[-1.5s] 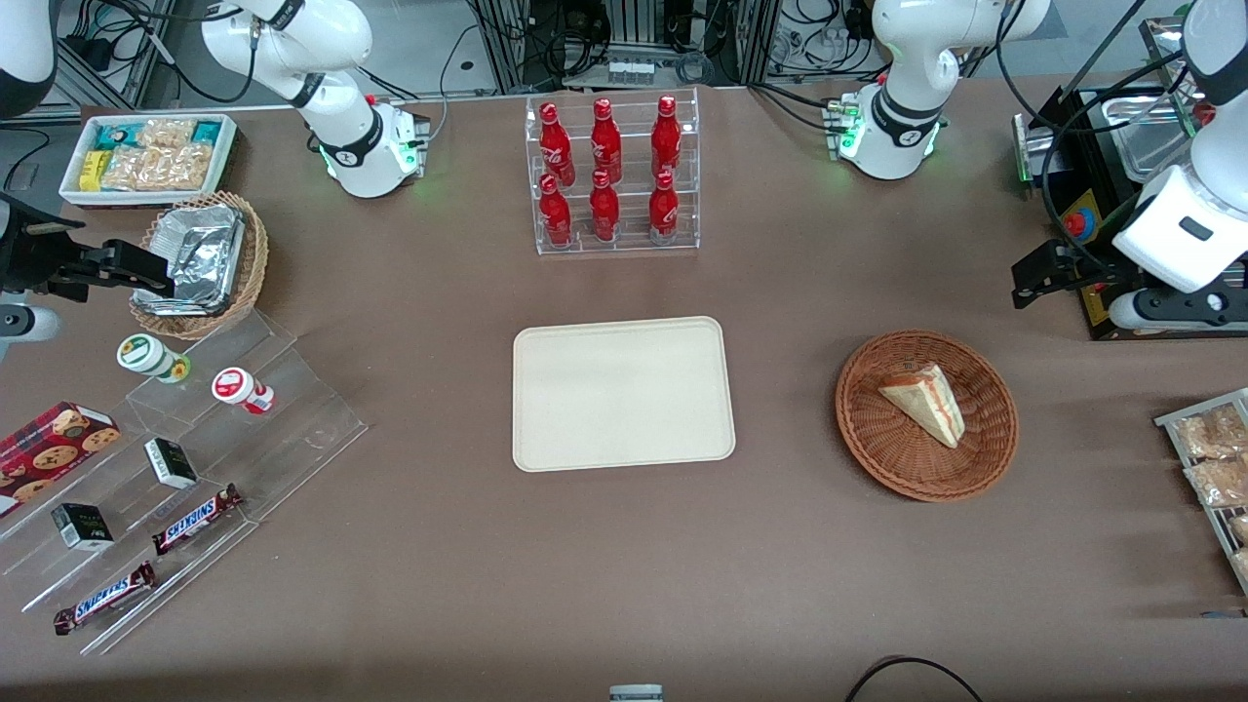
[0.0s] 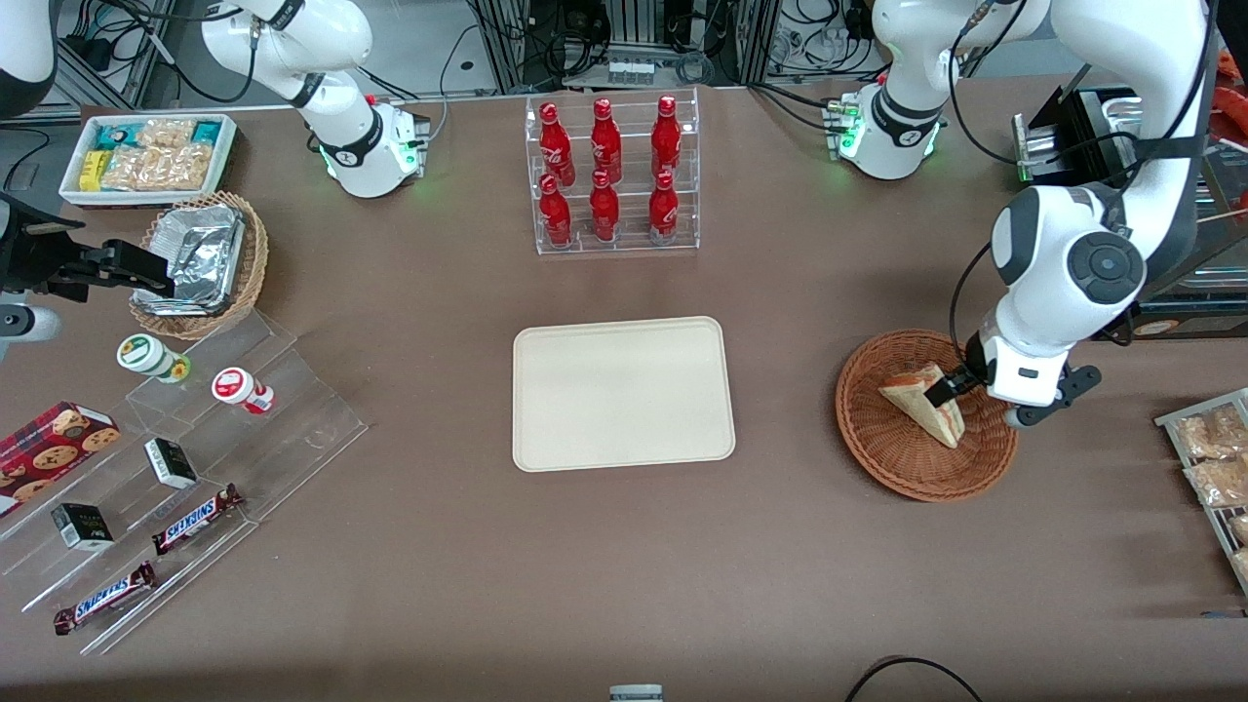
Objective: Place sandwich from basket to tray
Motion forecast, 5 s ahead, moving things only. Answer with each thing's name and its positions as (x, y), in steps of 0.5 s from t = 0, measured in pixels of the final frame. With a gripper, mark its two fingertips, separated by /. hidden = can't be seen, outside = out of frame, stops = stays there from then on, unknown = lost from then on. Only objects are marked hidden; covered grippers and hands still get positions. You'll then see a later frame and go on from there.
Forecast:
triangular sandwich: (928, 402) (928, 402) (928, 402) (929, 402) (928, 400) (838, 394) (707, 381) (647, 387) (637, 381) (626, 374) (624, 372)
gripper: (936, 401)/(982, 372) (924, 393)/(967, 363) (916, 399)/(956, 369) (915, 399)/(939, 380) (935, 389)/(947, 381) (828, 368)/(837, 365) (688, 358)/(697, 356) (635, 366)/(643, 366) (621, 355)/(629, 355) (612, 354)/(639, 354) (613, 363)/(669, 357)

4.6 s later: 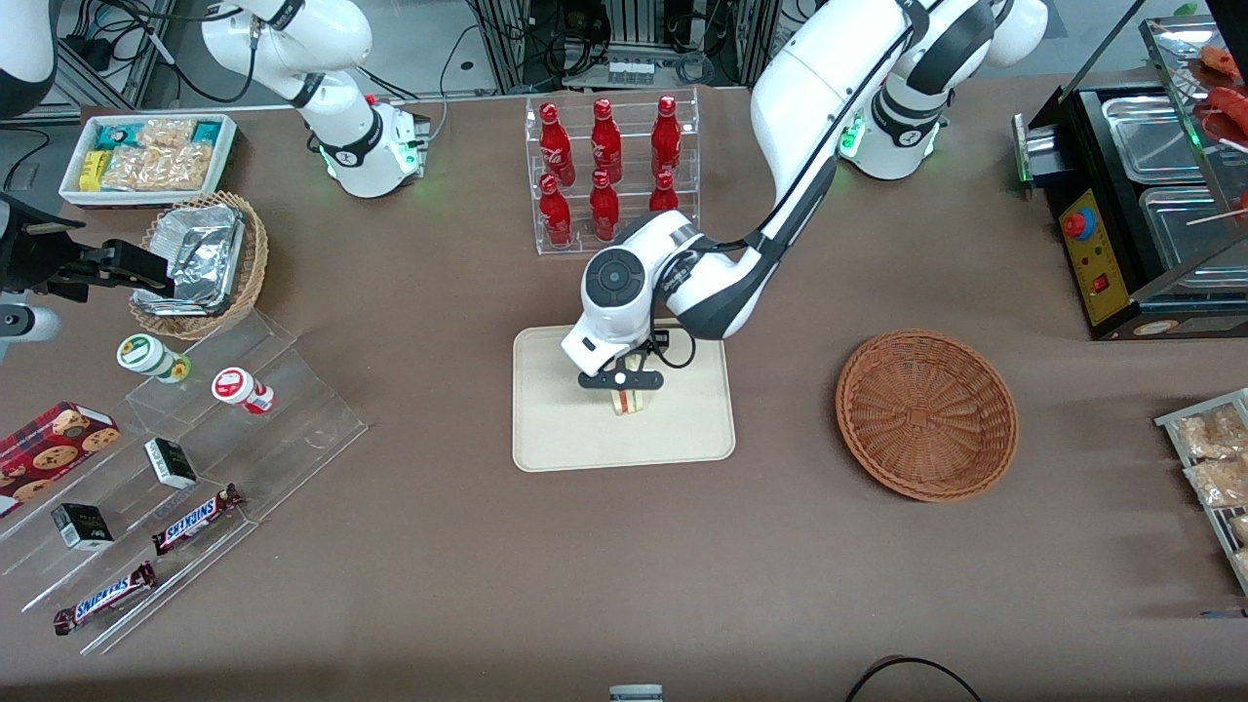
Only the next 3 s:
gripper: (607, 355)/(642, 355) (629, 363)/(687, 354) (754, 353)/(821, 334) (917, 325)/(988, 310) (975, 301)/(1050, 289) (998, 300)/(1075, 291) (1026, 313)/(1107, 312)

